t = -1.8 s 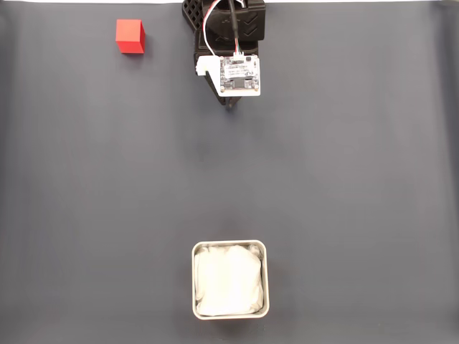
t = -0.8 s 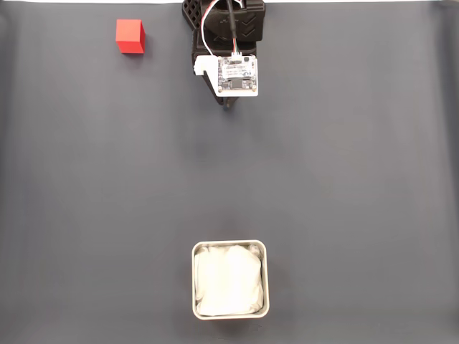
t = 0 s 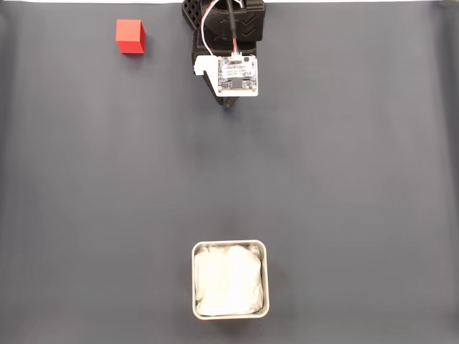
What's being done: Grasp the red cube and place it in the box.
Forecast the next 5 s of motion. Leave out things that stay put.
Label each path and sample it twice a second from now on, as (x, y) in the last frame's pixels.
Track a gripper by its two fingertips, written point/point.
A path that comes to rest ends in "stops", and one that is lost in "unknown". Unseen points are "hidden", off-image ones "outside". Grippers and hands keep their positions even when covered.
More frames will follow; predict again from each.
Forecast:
black gripper: (222, 105)/(228, 107) (224, 113)/(231, 114) (228, 116)/(237, 116) (221, 109)/(229, 110) (191, 96)/(199, 100) (148, 78)/(154, 84) (114, 45)/(119, 53) (102, 17)/(105, 24) (97, 1)/(99, 7) outside outside

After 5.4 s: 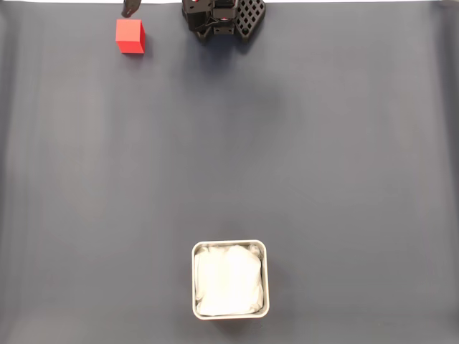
red cube: (131, 37) (131, 37) (131, 37) (131, 37) (131, 37) (131, 37) (131, 35) (130, 33) (130, 33) (120, 53) (111, 73)
black gripper: (123, 0)/(125, 16) (127, 0)/(126, 31) (131, 4)/(129, 46) (134, 13)/(132, 57) (135, 17)/(131, 62) (134, 21)/(129, 66) (133, 22)/(128, 56) (132, 23)/(126, 50) (131, 22)/(125, 50) (118, 43)/(121, 71) (104, 63)/(117, 92)

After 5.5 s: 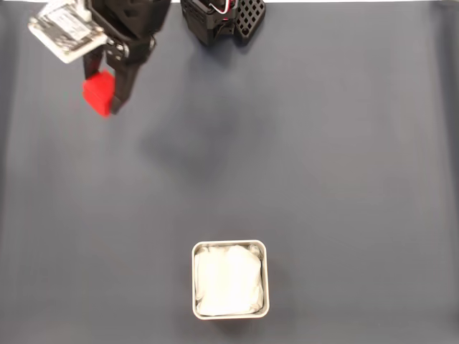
red cube: (101, 93) (119, 126) (138, 172) (176, 217) (207, 245) (222, 269) (227, 277) (230, 278) (235, 281) (228, 281) (221, 279)
black gripper: (90, 84)/(113, 113) (105, 120)/(136, 145) (122, 168)/(159, 188) (157, 218)/(198, 230) (188, 247)/(228, 256) (203, 271)/(243, 277) (209, 279)/(248, 285) (212, 280)/(250, 286) (215, 283)/(267, 283) (216, 285)/(303, 273) (217, 285)/(317, 268)

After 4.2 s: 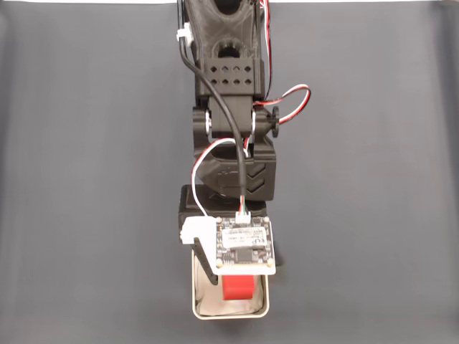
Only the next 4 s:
red cube: (238, 284) (221, 279) stops
black gripper: (216, 285)/(283, 279) (217, 285)/(316, 268) (217, 285)/(318, 267) (223, 272)/(268, 270) (230, 217)/(245, 219) (230, 155)/(239, 156) (225, 128)/(233, 129) (224, 115)/(231, 117) (223, 105)/(229, 107)

